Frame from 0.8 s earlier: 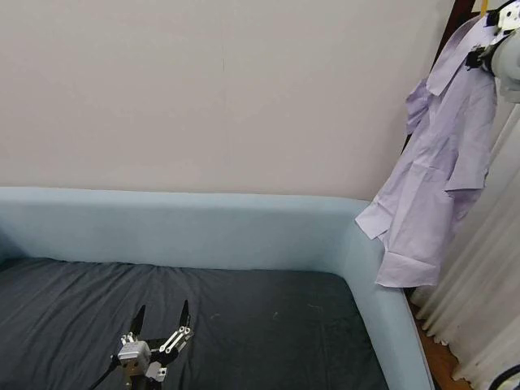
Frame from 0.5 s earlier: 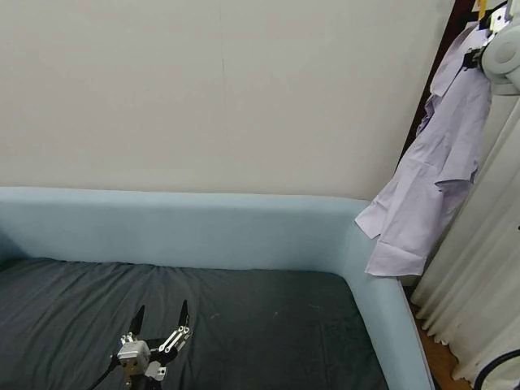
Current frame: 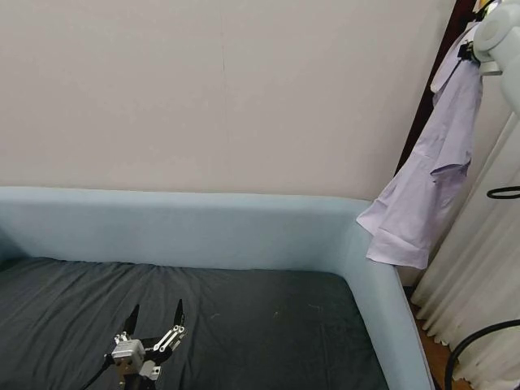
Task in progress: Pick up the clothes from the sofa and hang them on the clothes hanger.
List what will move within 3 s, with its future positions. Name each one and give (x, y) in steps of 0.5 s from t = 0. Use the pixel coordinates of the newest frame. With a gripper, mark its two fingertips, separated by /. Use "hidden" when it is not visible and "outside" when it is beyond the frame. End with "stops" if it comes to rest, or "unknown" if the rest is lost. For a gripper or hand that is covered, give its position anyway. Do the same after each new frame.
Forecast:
lavender shirt: (431, 157) (430, 158) (427, 162) (422, 161) stops
yellow clothes hanger: (468, 49) (469, 48) (468, 56) (462, 62) stops
robot's left gripper: (139, 308)/(178, 303) (125, 303)/(166, 296) (122, 303)/(164, 297) (123, 306)/(165, 300) (124, 314)/(167, 307) (125, 326)/(169, 319) (132, 332)/(174, 325)
robot's right gripper: (479, 52)/(476, 52) (482, 50)/(479, 50) (477, 65)/(472, 65) (480, 48)/(450, 49) (379, 133)/(345, 134) (405, 248)/(368, 253) (422, 308)/(380, 309)

